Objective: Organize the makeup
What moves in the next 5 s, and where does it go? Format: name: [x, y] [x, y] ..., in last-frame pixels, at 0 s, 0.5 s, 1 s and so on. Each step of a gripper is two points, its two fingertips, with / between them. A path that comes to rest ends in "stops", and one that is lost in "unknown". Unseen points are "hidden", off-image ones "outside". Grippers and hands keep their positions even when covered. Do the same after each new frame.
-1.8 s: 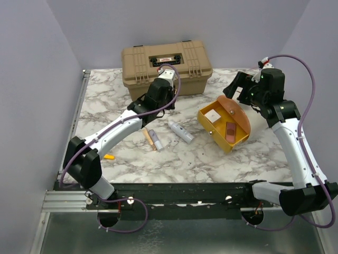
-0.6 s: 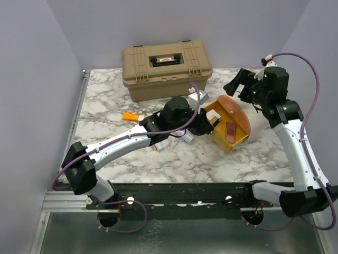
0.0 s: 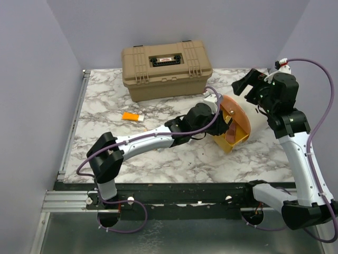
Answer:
black and gold lipstick: [228, 121] [232, 120] [232, 123] hidden hidden [230, 133] stops
robot's left gripper: [225, 126]/[228, 127] [229, 124]/[232, 126] [227, 126]/[231, 128] [227, 125]/[232, 127] [228, 124]/[235, 127] [217, 123]/[223, 128] [200, 129]/[212, 135] [202, 132]/[211, 137] [206, 129]/[213, 135] [208, 132]/[212, 135] [210, 132]/[214, 134]
robot's right gripper: [234, 83]/[251, 91] [234, 83]/[251, 91] [234, 84]/[251, 92] [234, 84]/[251, 92] [234, 84]/[252, 92] [243, 74]/[261, 83] [255, 76]/[271, 86] [248, 82]/[264, 89] [247, 85]/[263, 91] stops

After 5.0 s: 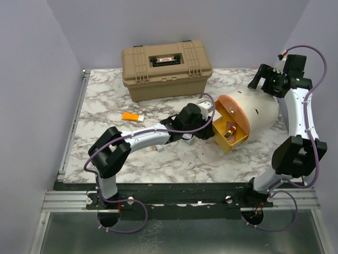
robot's right gripper: [249, 86]/[265, 92] [249, 86]/[265, 92] [246, 87]/[262, 91] [242, 88]/[256, 92] [242, 88]/[256, 92] [240, 89]/[253, 91] [238, 89]/[252, 91] [247, 83]/[263, 89] [243, 87]/[259, 90] [242, 88]/[257, 90] [234, 90]/[248, 92]

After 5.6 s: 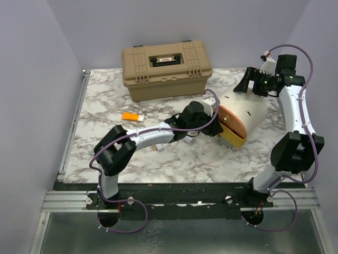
robot's left gripper: [219, 128]/[223, 130] [219, 129]/[225, 133] [220, 130]/[225, 132] [214, 128]/[222, 133] [206, 134]/[214, 140] [211, 133]/[218, 140] [213, 135]/[219, 141] [214, 135]/[219, 139] stops

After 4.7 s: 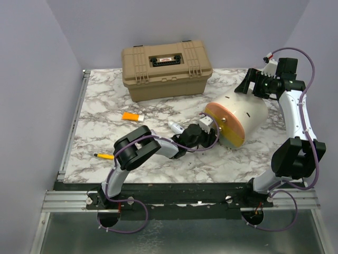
grey-green drawer: [231, 128] [231, 128] [231, 128] [231, 128] [230, 128] [229, 129] [228, 129] [227, 130] [223, 133] [220, 135] [218, 136]
robot's left gripper: [214, 135]/[219, 139] [214, 135]/[218, 138] [215, 136]/[218, 137] [215, 135]/[219, 138] [216, 136]/[218, 137] [215, 136]/[218, 138] [214, 137]/[216, 139] [213, 138]/[215, 140] [208, 141]/[211, 143] [206, 144]/[209, 146] [203, 148]/[206, 150]

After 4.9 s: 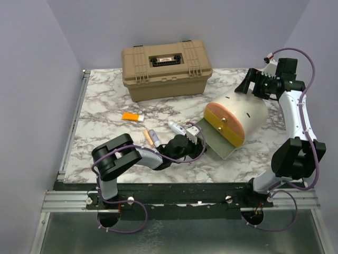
white cosmetic bottle: [181, 132] [178, 134] [177, 134] [176, 135] stops
robot's left gripper: [204, 147]/[207, 149] [201, 150]/[204, 152] [201, 150]/[203, 152] [198, 151]/[202, 154] [197, 148]/[207, 155] [183, 137]/[196, 144] [157, 129]/[176, 127] [138, 130]/[154, 124] [154, 135]/[167, 126] [129, 139]/[140, 127] [125, 139]/[136, 126]
robot's right gripper: [236, 91]/[250, 95] [236, 91]/[250, 95] [236, 90]/[250, 95] [236, 90]/[250, 95] [238, 84]/[254, 88] [242, 75]/[259, 79] [231, 74]/[244, 75] [192, 94]/[206, 91] [192, 96]/[206, 93] [168, 128]/[179, 122] [168, 140]/[177, 134]

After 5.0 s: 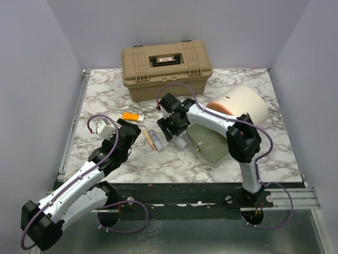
white cosmetic bottle: [175, 137] [175, 138] [173, 139] [171, 140] [171, 135] [187, 137] [203, 138] [208, 140] [209, 142] stops
robot's left gripper: [125, 139]/[136, 125] [126, 140]/[136, 127] [126, 139]/[136, 126] [126, 138]/[136, 126] [126, 139]/[136, 126] [127, 140]/[137, 128] [130, 139]/[140, 127] [132, 138]/[143, 126] [132, 138]/[144, 126] stops
robot's right gripper: [168, 140]/[177, 134] [169, 140]/[177, 135] [168, 141]/[175, 136] [167, 142]/[173, 137] [165, 136]/[172, 132] [184, 134]/[192, 130] [200, 136]/[209, 132] [207, 139]/[216, 135] [208, 144]/[216, 139] [206, 141]/[217, 136] [200, 134]/[209, 130]

